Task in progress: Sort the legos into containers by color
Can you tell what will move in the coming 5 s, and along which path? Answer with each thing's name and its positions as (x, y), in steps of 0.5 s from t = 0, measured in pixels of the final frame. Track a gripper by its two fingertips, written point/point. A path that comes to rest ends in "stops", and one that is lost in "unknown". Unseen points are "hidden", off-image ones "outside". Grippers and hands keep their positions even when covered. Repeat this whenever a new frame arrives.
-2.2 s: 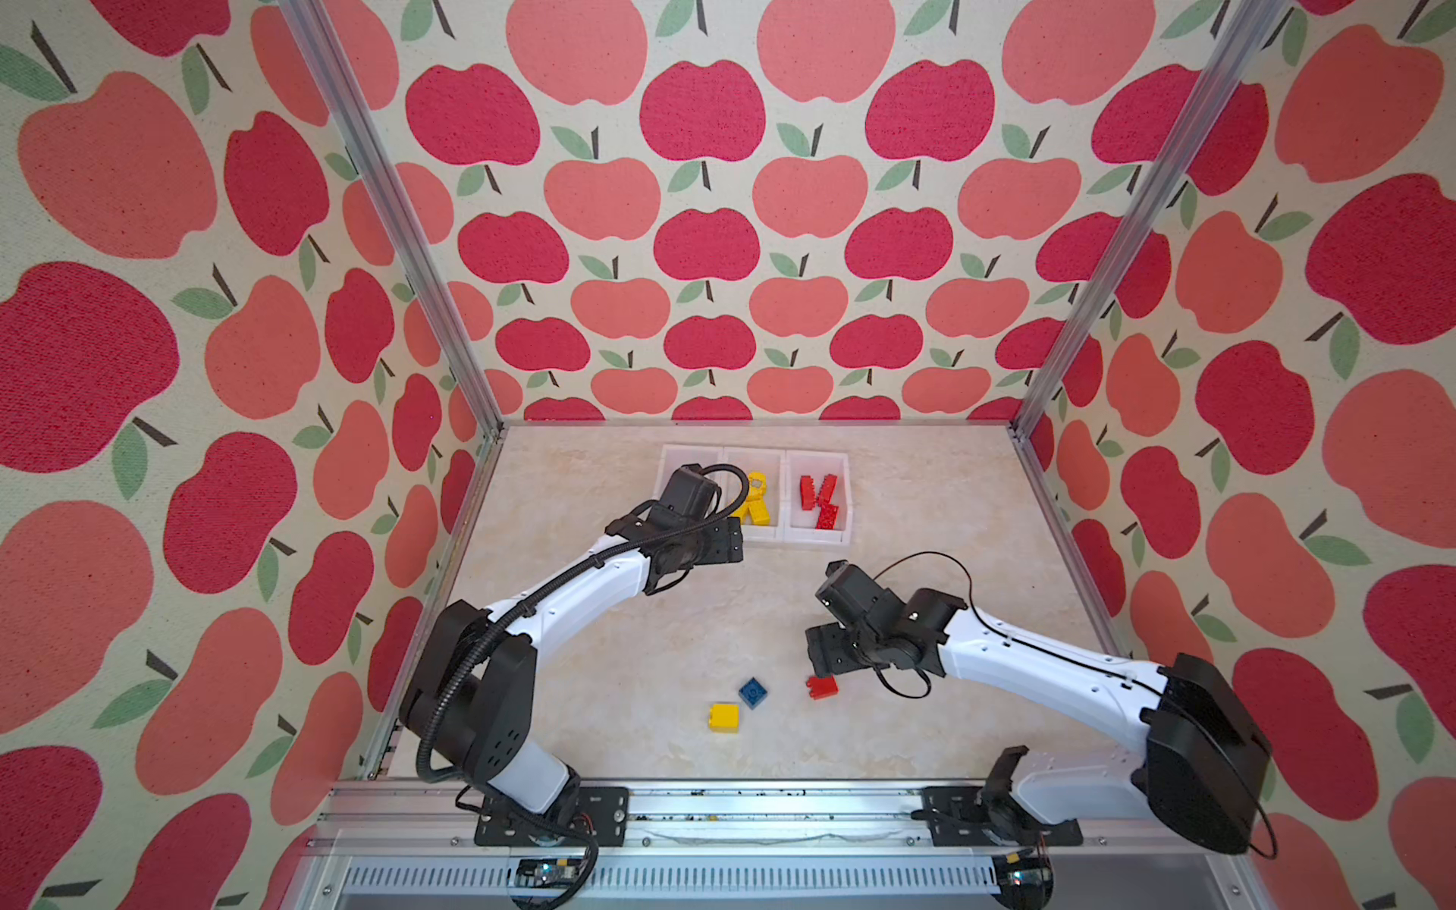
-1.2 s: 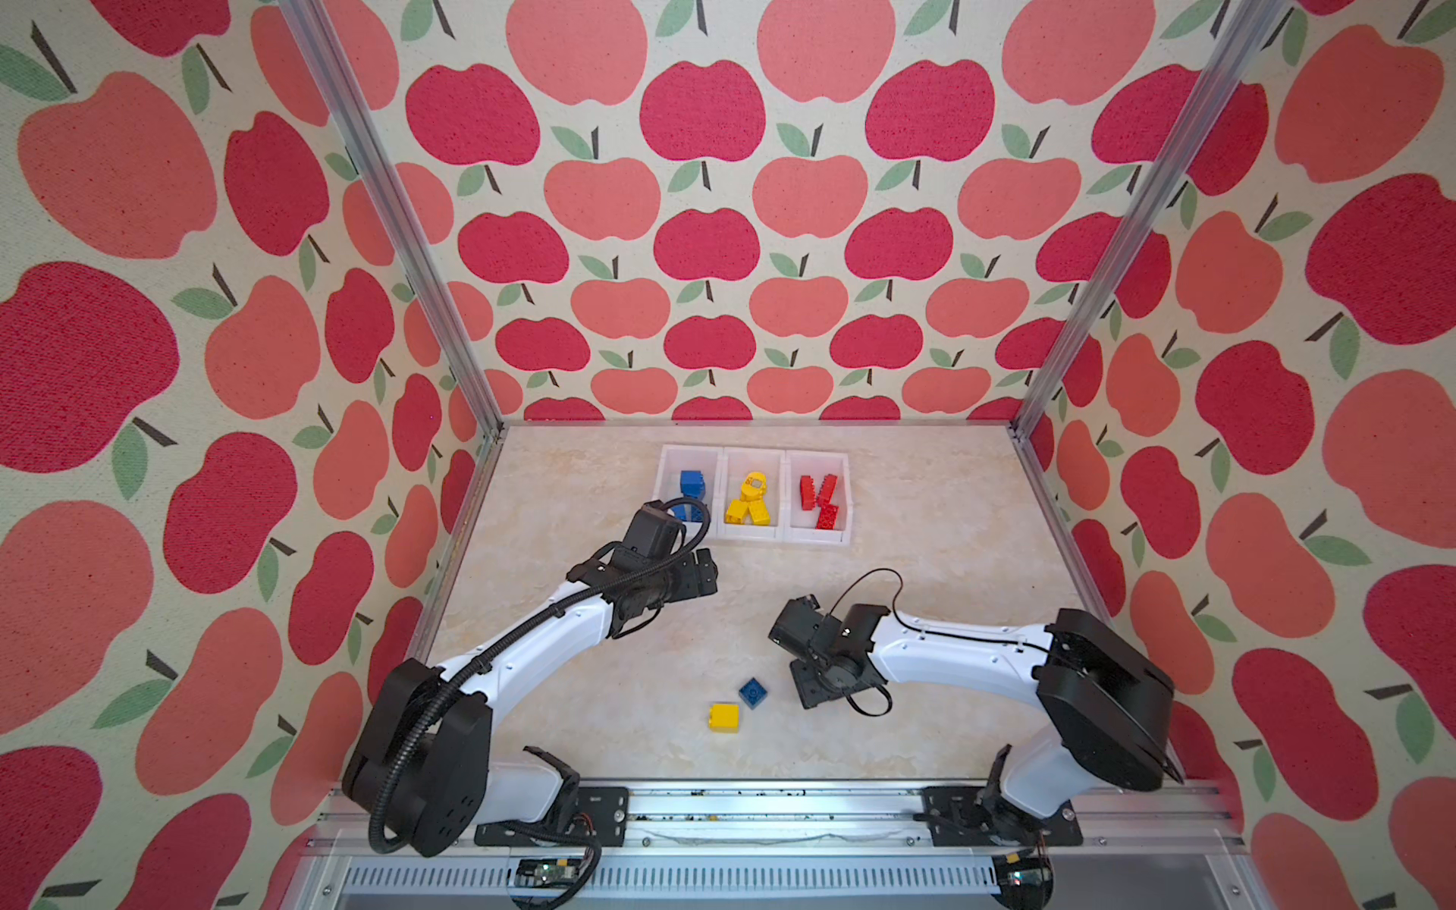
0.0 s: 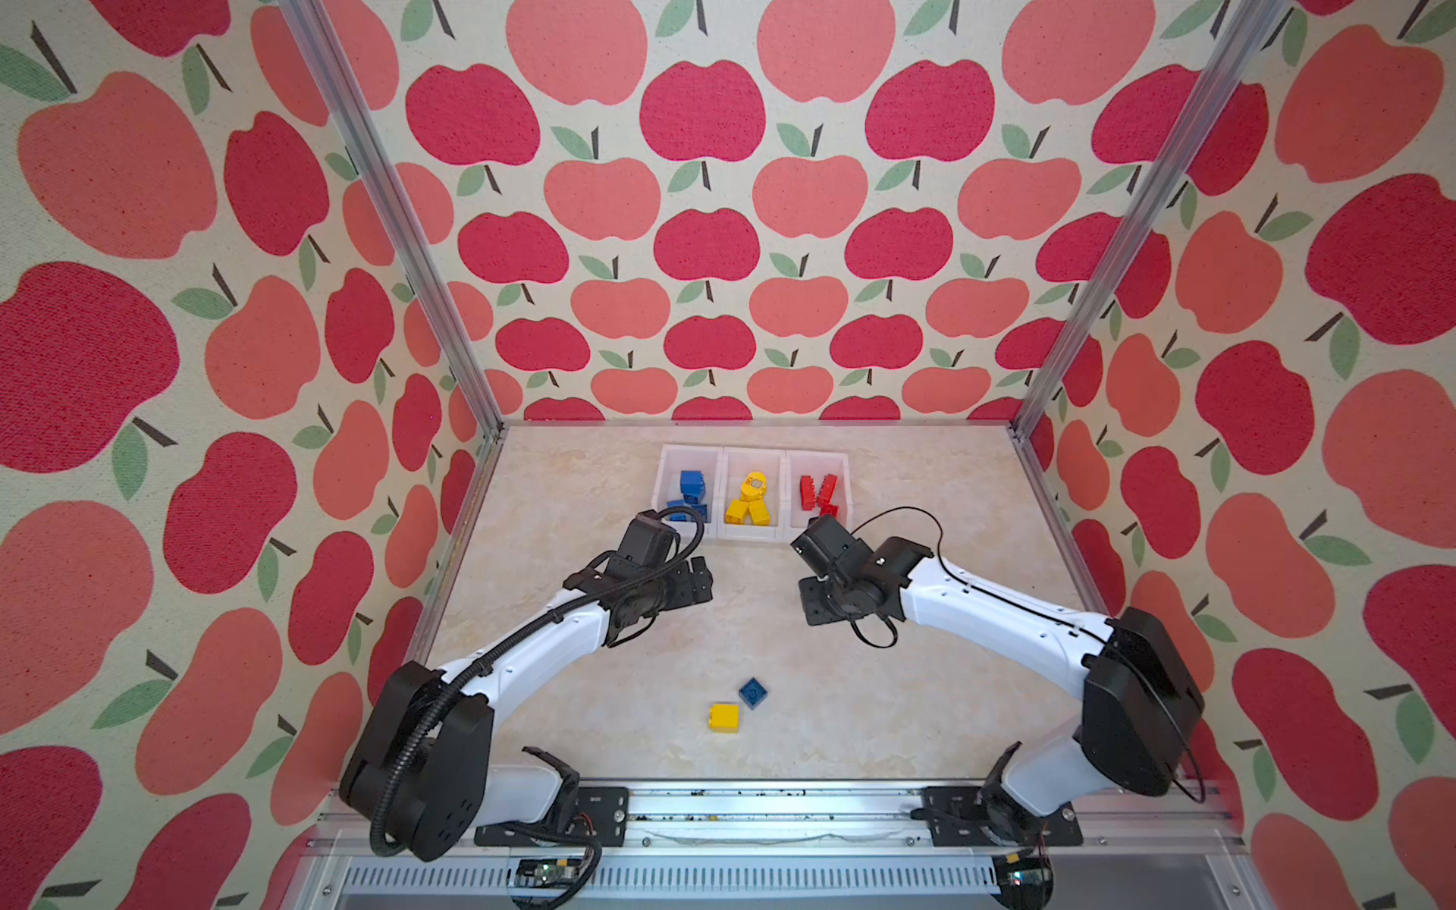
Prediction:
left gripper: (705, 598)/(703, 569) (705, 598)/(703, 569) (704, 598)/(702, 569) (703, 598)/(701, 569) (703, 598)/(701, 569) (704, 602)/(701, 571) (717, 637)/(715, 603) (727, 681)/(728, 645) (730, 717)/(732, 680) (726, 726)/(730, 694) (722, 721)/(727, 698)
right gripper: (812, 619)/(808, 598) (817, 553)/(814, 534) (808, 527)/(805, 509) (803, 525)/(801, 508) (802, 527)/(799, 506) (799, 529)/(797, 501) (801, 552)/(798, 522) (811, 581)/(806, 550) (826, 603)/(819, 571) stops

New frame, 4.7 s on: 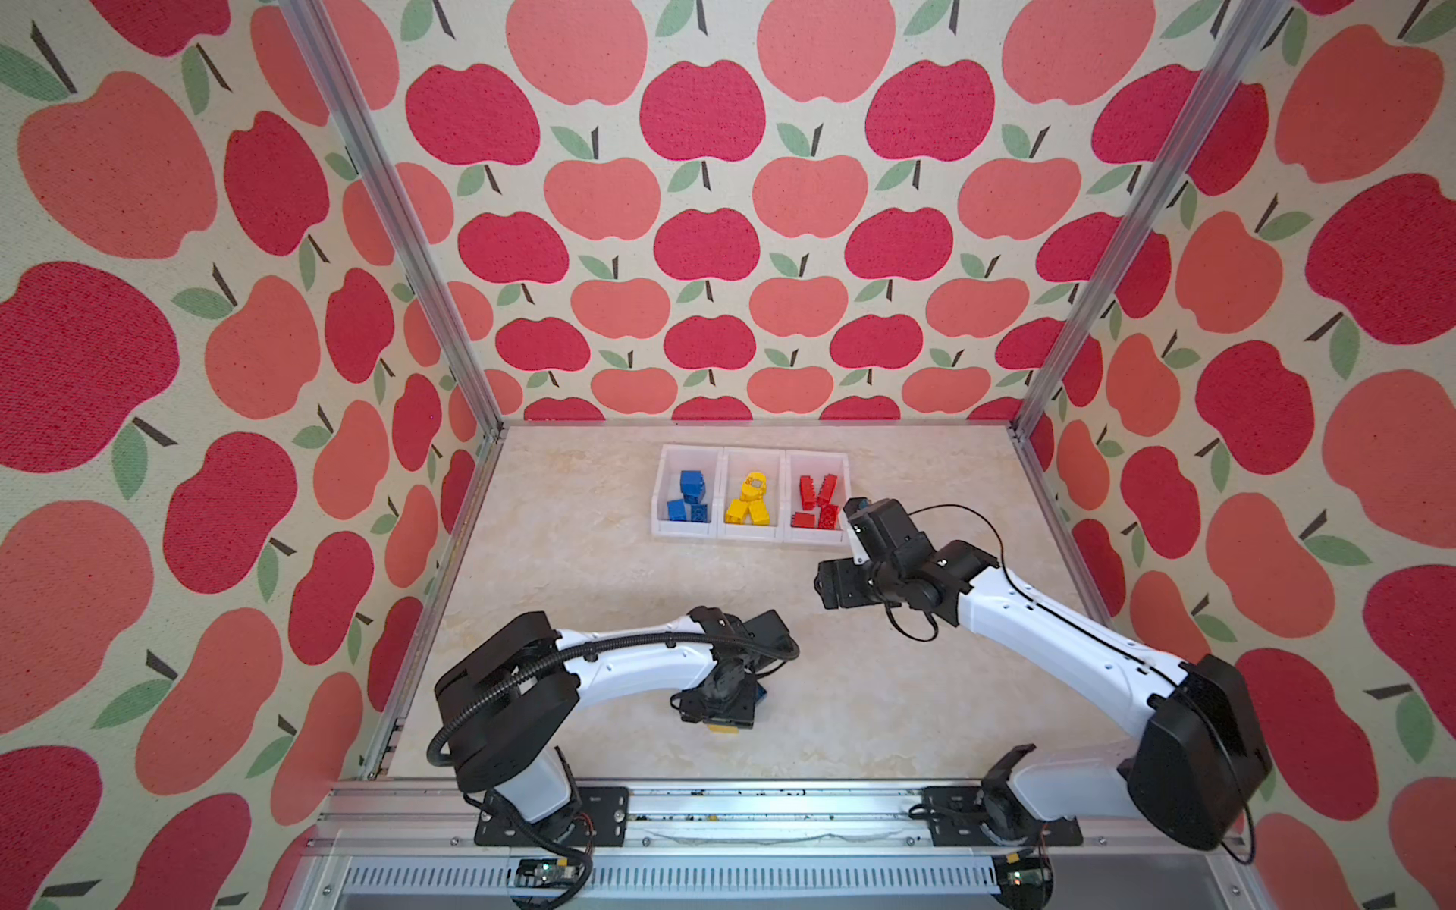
yellow lego brick: (723, 717) (722, 707) hidden hidden hidden (753, 516) hidden hidden (753, 516) stops
left gripper: (723, 726)/(728, 703) (722, 718)/(726, 695) (710, 635)/(713, 612) (735, 547)/(737, 526) (747, 527)/(749, 506) (753, 523)/(755, 502) (761, 529)/(764, 505) (758, 581)/(768, 552) (750, 656)/(768, 626) (746, 704)/(771, 675) (746, 712)/(771, 682)
right gripper: (826, 605)/(819, 571) (830, 609)/(825, 575) (832, 621)/(828, 586) (831, 623)/(826, 587) (830, 623)/(826, 587) (830, 623)/(826, 587) (830, 625)/(827, 588) (839, 632)/(836, 596) (855, 648)/(851, 612) (868, 658)/(863, 621) (871, 662)/(867, 623)

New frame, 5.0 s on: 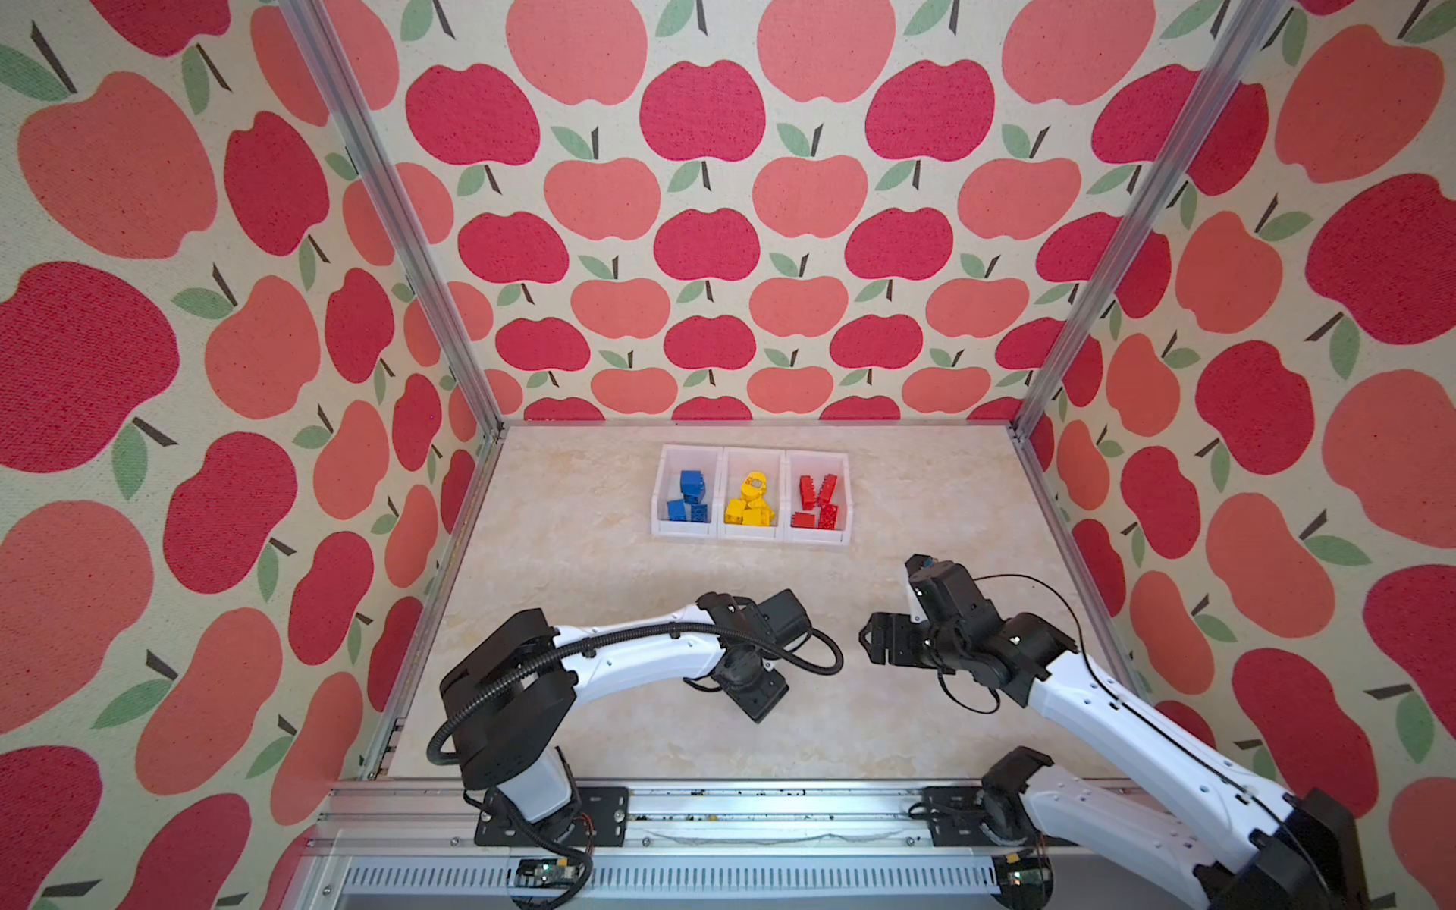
left gripper: (746, 712)/(771, 682) (746, 703)/(762, 685) (746, 701)/(762, 683) (729, 658)/(742, 639) (691, 580)/(697, 560) (686, 524)/(690, 505) (693, 509)/(697, 490) (698, 511)/(702, 485) (700, 510)/(705, 483) (677, 535)/(680, 504) (633, 561)/(633, 528)
right gripper: (871, 662)/(867, 623) (871, 660)/(867, 621) (871, 660)/(867, 621) (868, 659)/(864, 621) (855, 656)/(852, 619) (844, 653)/(841, 617) (838, 651)/(836, 615) (837, 651)/(835, 614) (837, 640)/(835, 603) (852, 606)/(849, 571) (890, 569)/(890, 535)

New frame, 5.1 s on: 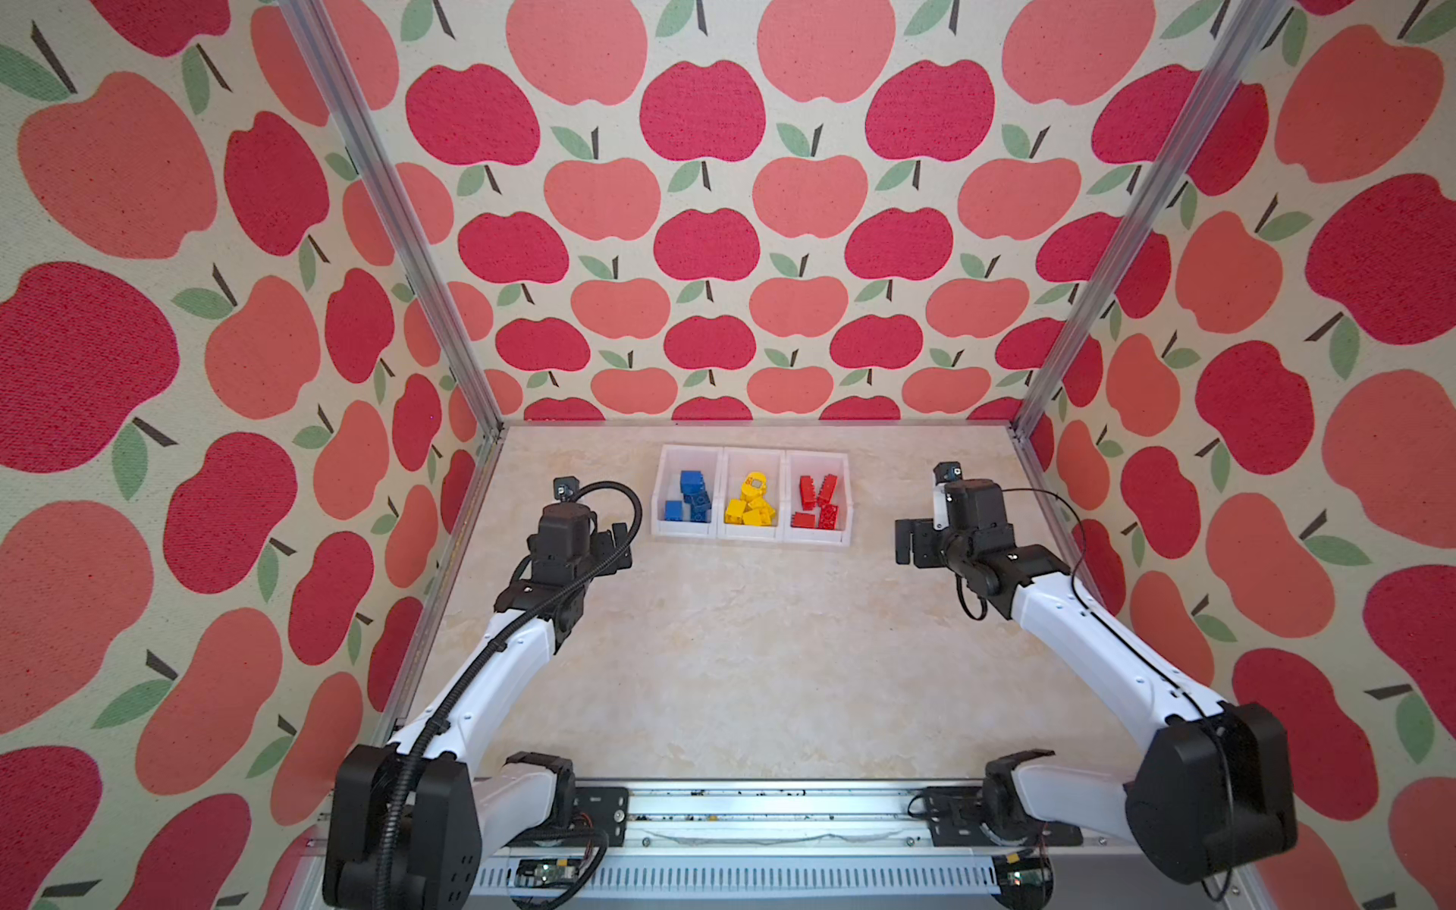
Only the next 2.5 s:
left gripper: (623, 566)/(623, 532) (602, 574)/(596, 538) stops
right gripper: (899, 562)/(899, 528) (911, 569)/(910, 535) (918, 574)/(916, 539) stops

